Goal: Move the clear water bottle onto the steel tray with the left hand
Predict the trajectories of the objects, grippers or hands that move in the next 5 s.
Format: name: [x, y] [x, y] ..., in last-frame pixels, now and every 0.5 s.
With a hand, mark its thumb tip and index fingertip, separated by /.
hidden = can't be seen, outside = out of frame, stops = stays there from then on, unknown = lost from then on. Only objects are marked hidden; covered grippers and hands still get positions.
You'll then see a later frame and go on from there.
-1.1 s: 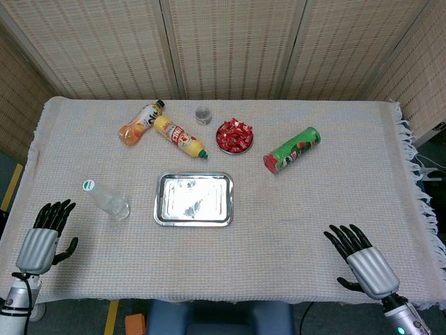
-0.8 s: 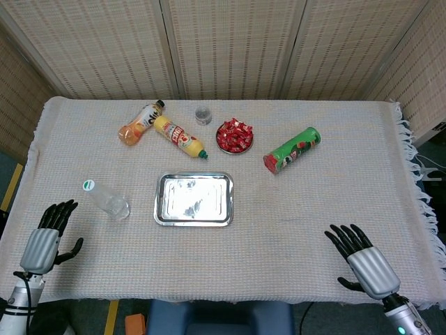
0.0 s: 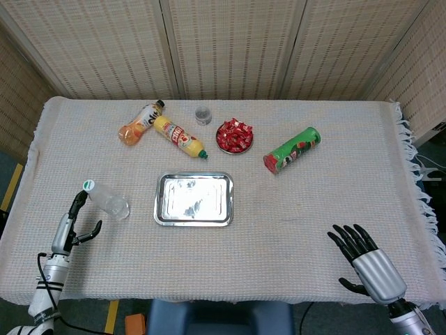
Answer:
clear water bottle: [108, 200] [108, 200] [114, 199] [114, 199] [97, 190] [130, 203] [107, 187] [111, 191] [127, 198] [160, 195] [182, 196]
left robot hand: [100, 221]/[87, 192] [113, 216]/[100, 188] [122, 211]/[105, 185] [119, 209]/[116, 190] [105, 200]/[100, 181] [138, 215]/[137, 190] [118, 199]/[114, 172] [121, 202]/[118, 177] [132, 209]/[130, 187] [166, 205]/[160, 182] [186, 205]/[178, 181]

